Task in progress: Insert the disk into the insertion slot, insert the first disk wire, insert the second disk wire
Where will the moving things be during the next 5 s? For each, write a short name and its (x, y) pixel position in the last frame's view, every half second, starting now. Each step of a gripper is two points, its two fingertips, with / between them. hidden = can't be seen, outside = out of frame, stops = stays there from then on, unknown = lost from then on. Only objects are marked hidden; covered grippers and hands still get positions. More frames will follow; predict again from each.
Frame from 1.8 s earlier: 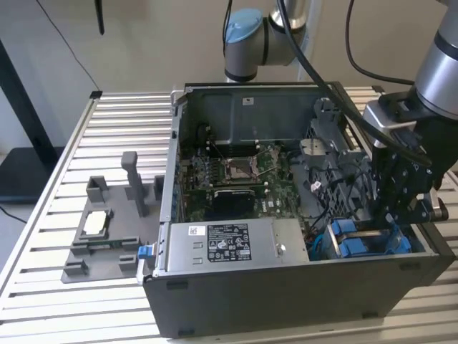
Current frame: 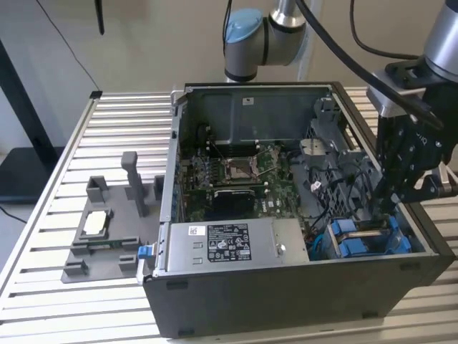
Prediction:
black two-finger gripper: (378, 214)/(372, 202) (382, 205)/(375, 194) (386, 197)/(379, 185) (387, 190)/(380, 177) (382, 184)/(374, 173) (376, 179)/(369, 168) (370, 178)/(363, 166) (364, 178)/(357, 167) (360, 179)/(353, 168) (355, 181)/(349, 170) (352, 183)/(346, 171)

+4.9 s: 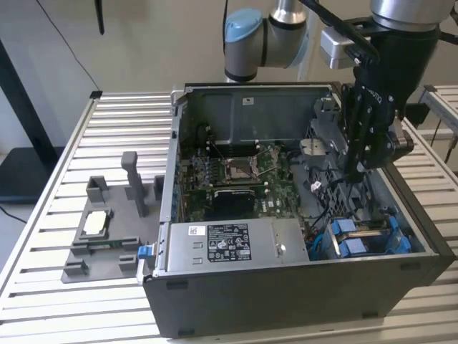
black two-finger gripper: (352, 183)/(346, 171) (352, 183)/(346, 171) (350, 183)/(344, 172) (350, 183)/(344, 172) (350, 183)/(344, 172) (350, 183)/(345, 173) (348, 182)/(346, 176) (348, 182)/(346, 176) (348, 182)/(346, 176) (349, 183)/(346, 177) (350, 187)/(347, 181)

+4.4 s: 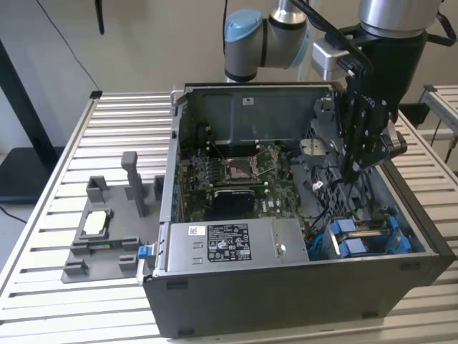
black disk cable with connector: (332, 191) (333, 193) (333, 195) (334, 197) (334, 199) (335, 200) (335, 201) (336, 202) stops
black two-finger gripper: (348, 182)/(346, 176) (350, 186)/(347, 180) (351, 190)/(348, 184) (352, 193)/(349, 188) (353, 197)/(350, 191) (354, 199)/(351, 193) (355, 201)/(352, 195) (355, 202)/(352, 197) (356, 204)/(353, 198) stops

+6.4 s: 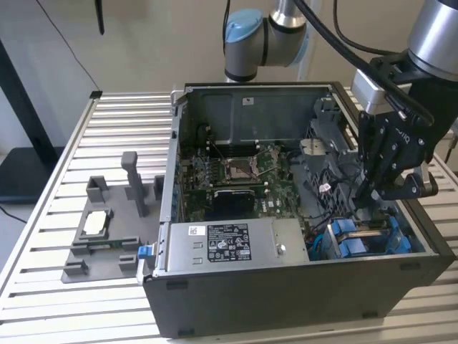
black two-finger gripper: (360, 208)/(357, 202) (360, 208)/(358, 202) (361, 208)/(359, 202) (363, 207)/(360, 202) (365, 208)/(362, 202) (367, 210)/(364, 204) (368, 211)/(365, 206) stops

